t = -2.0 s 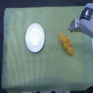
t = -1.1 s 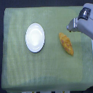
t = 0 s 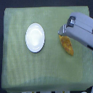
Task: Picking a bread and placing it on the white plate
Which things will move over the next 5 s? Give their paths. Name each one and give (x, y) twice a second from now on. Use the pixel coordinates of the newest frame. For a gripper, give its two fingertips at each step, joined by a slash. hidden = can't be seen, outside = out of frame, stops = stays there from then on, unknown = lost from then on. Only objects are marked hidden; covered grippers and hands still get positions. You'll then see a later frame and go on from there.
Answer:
golden bread loaf: (66, 44) (66, 44) (66, 44) (66, 44) (66, 44) (66, 44) (66, 45) (66, 44) (68, 42) (67, 40) (60, 35)
grey robot gripper: (61, 36)/(72, 37) (61, 37)/(71, 38) (60, 38)/(70, 39) (60, 38)/(70, 39) (60, 38)/(70, 39) (60, 38)/(69, 39) (61, 39)/(68, 40) (62, 39)/(67, 39) (63, 37)/(68, 38) (62, 34)/(67, 35) (55, 30)/(60, 30)

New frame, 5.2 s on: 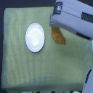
golden bread loaf: (57, 34) (44, 35) (34, 37) (31, 35) (30, 33) stops
grey robot gripper: (52, 28)/(58, 28) (40, 29)/(45, 30) (30, 31)/(36, 31) (26, 29)/(33, 30) (25, 29)/(35, 30) (24, 28)/(35, 29) (24, 27)/(36, 28) (30, 20)/(42, 21) (44, 16)/(57, 17) (61, 16)/(72, 17) (75, 12)/(82, 13)

